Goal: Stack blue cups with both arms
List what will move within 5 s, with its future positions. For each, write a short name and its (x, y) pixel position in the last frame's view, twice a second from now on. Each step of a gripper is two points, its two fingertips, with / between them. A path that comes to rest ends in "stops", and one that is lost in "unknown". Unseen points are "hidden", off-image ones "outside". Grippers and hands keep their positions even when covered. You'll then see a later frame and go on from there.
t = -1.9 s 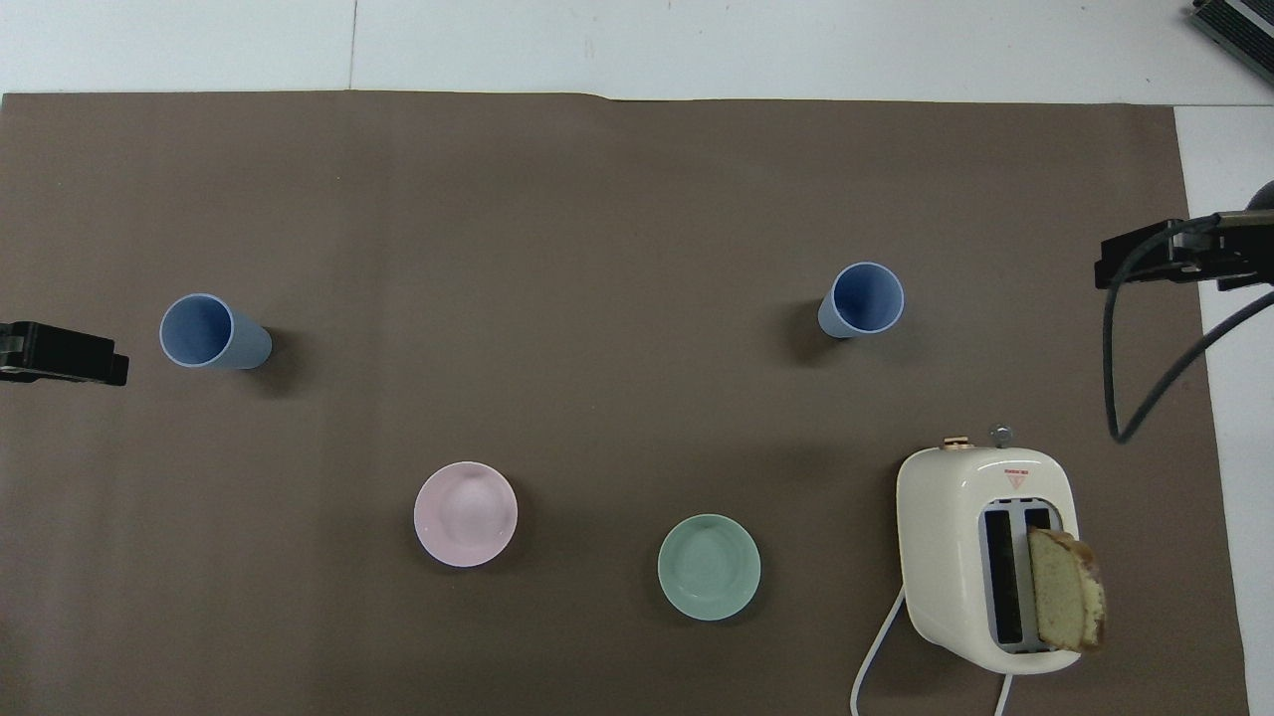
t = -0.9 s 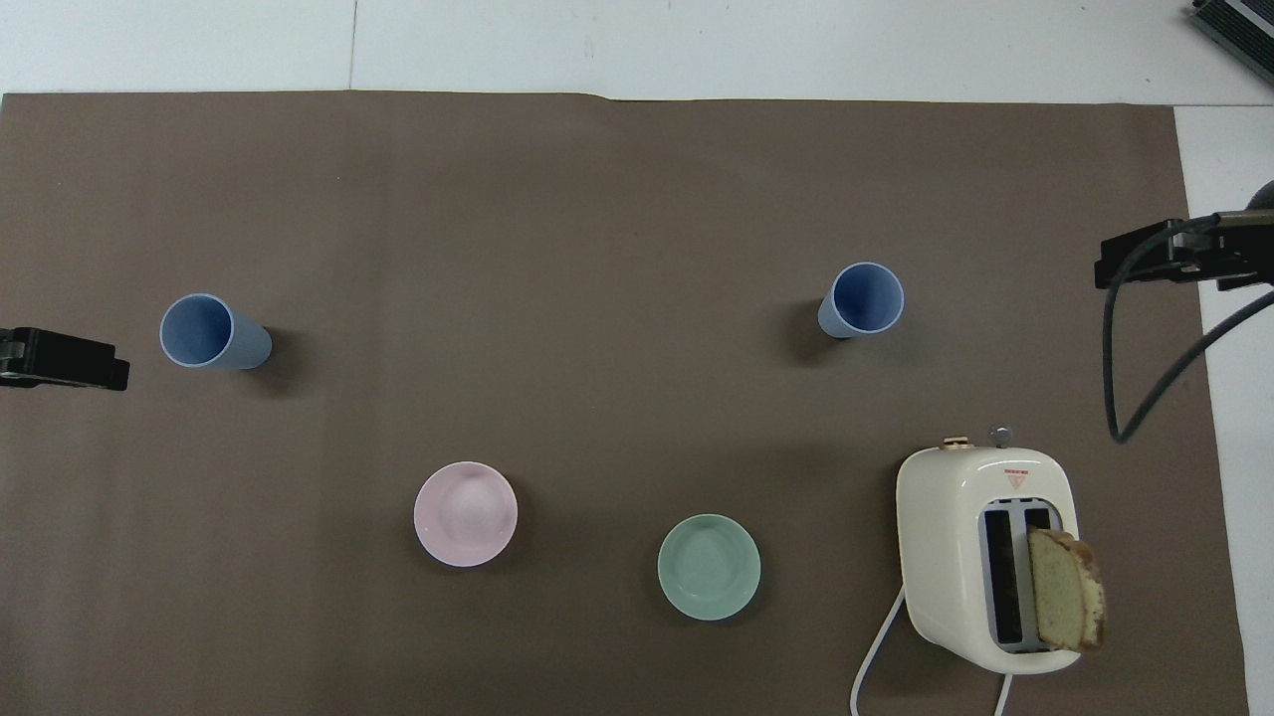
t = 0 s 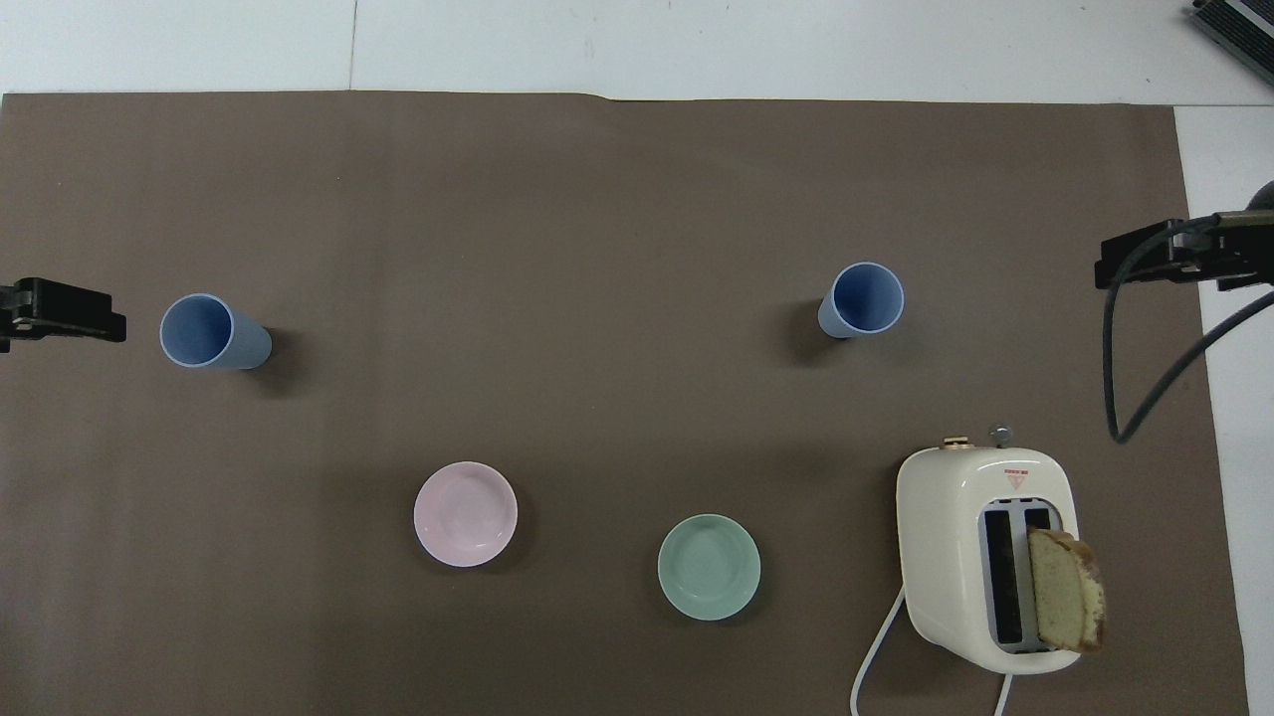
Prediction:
blue cup: (213, 332) (213, 332) (213, 332) (219, 323) (233, 287) (311, 264) (493, 303) (565, 321) (583, 332) (590, 341) (587, 350)
robot's left gripper: (109, 315)/(2, 331) (127, 288)/(44, 321) (192, 311)/(122, 344) (181, 325)/(166, 332) (189, 284)/(185, 286) (361, 277)/(358, 279) (512, 321)/(509, 323) (543, 334)/(540, 336) (557, 342)/(554, 343) (562, 341)/(550, 349) (553, 302)/(489, 344)

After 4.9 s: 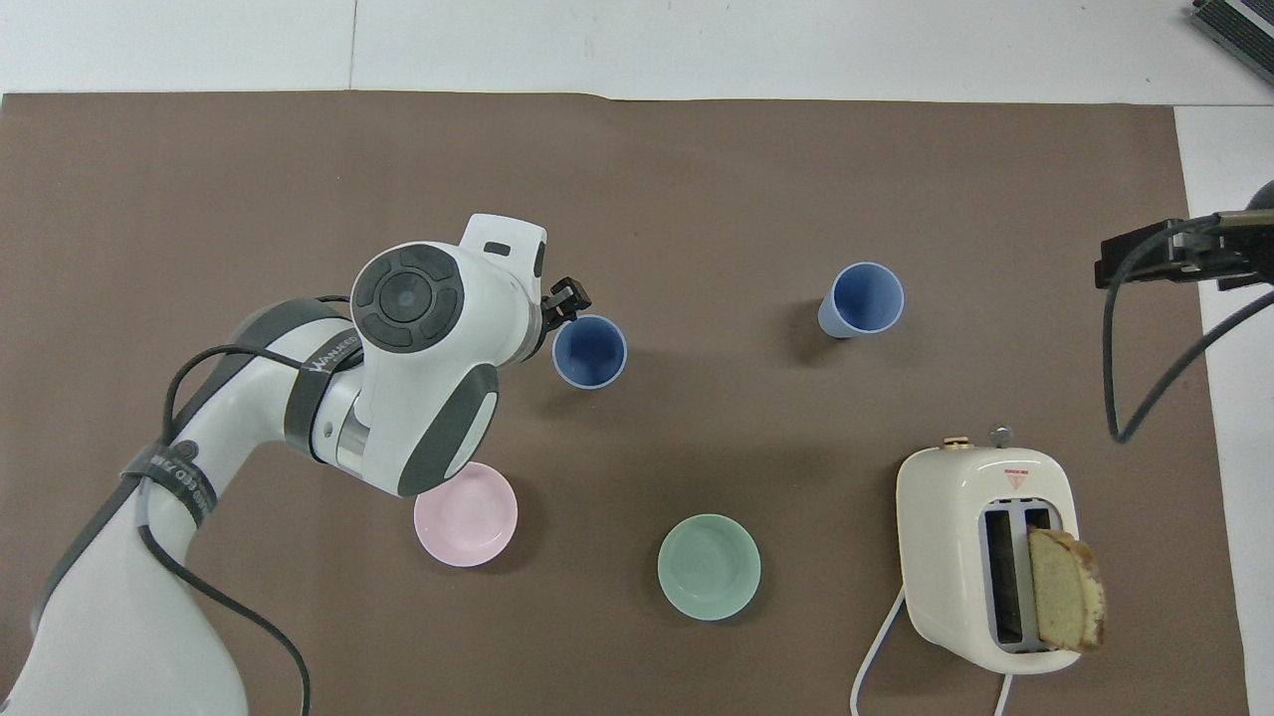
blue cup: (862, 300) (862, 300) (862, 300) (862, 300) (862, 300) (862, 300) (860, 297) (850, 278) (787, 253) (671, 291) (613, 315)
robot's left gripper: (565, 317)/(513, 350) (435, 283)/(356, 325) (292, 328)/(194, 340) (155, 353)/(42, 353) (98, 369)/outside (95, 371)/outside stops
robot's right gripper: (1219, 275)/(1104, 274) (1218, 276)/(1103, 275) (1162, 272)/(1057, 274) (1051, 271)/(965, 273) (970, 269)/(894, 272) (942, 277)/(871, 280) (913, 282)/(871, 284) (885, 277)/(880, 277) (828, 257)/(823, 257) (701, 300)/(696, 299) (650, 326)/(645, 326)

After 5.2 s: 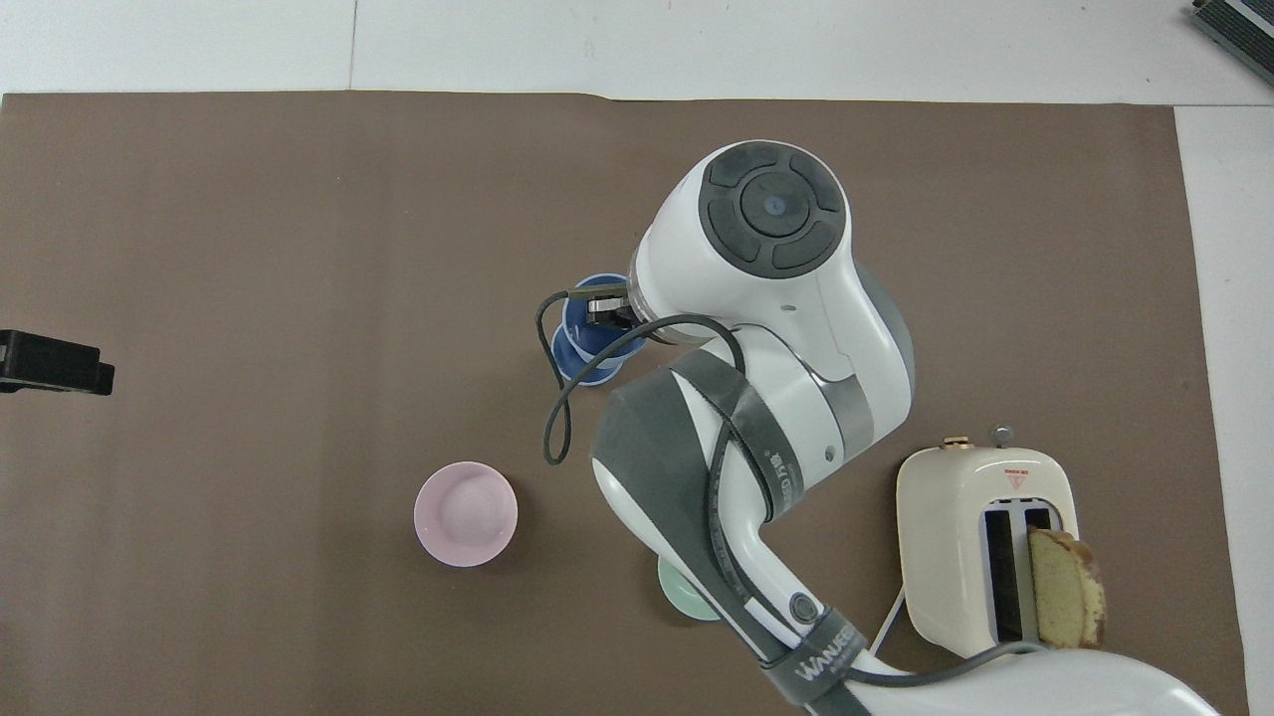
blue cup: (603, 318) (595, 309) (589, 329) (585, 333) (586, 337) stops
robot's right gripper: (648, 323)/(643, 323) (641, 317)/(635, 317) (631, 332)/(625, 332) (626, 333)/(621, 333) (630, 336)/(621, 336) (654, 329)/(606, 331) (736, 279)/(651, 273) (867, 243)/(777, 238) (1013, 255)/(910, 262) (1116, 288)/(1004, 296) (1158, 294)/(1042, 303)

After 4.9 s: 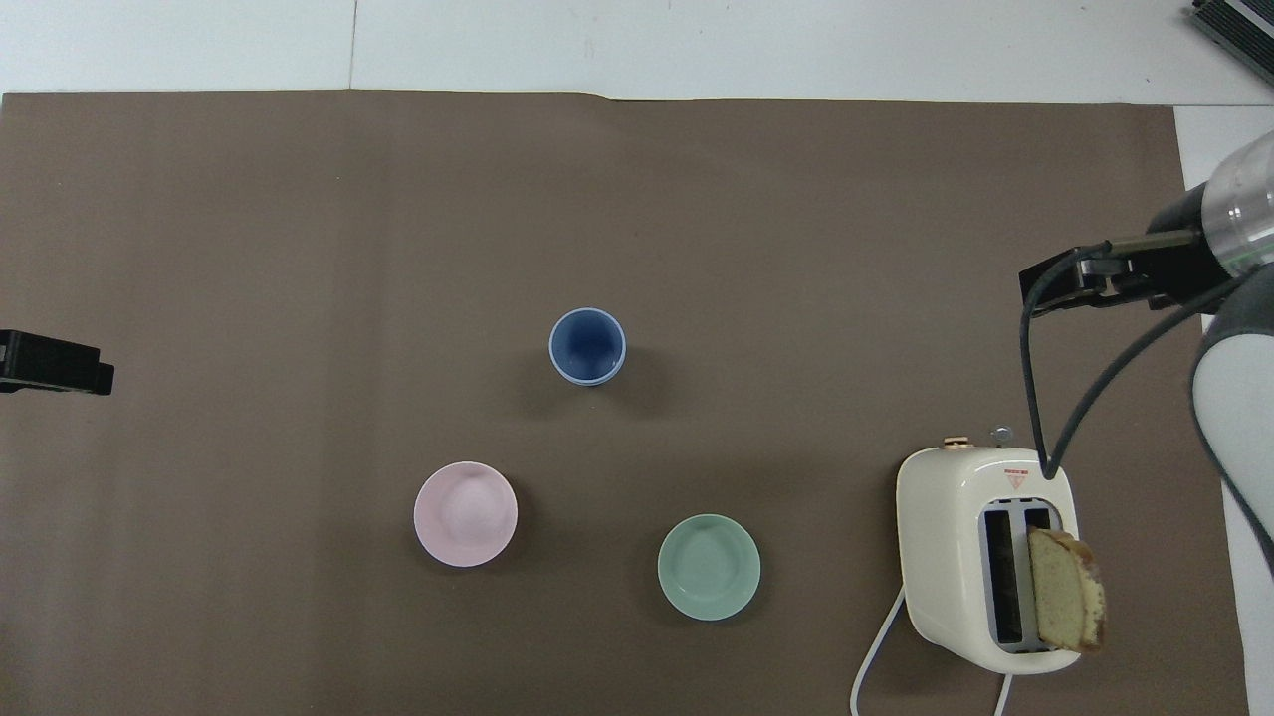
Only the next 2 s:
robot's right gripper: (1146, 296)/(1031, 304) (1186, 293)/(1070, 299) (1191, 293)/(1074, 297) (1173, 294)/(1058, 299) unknown

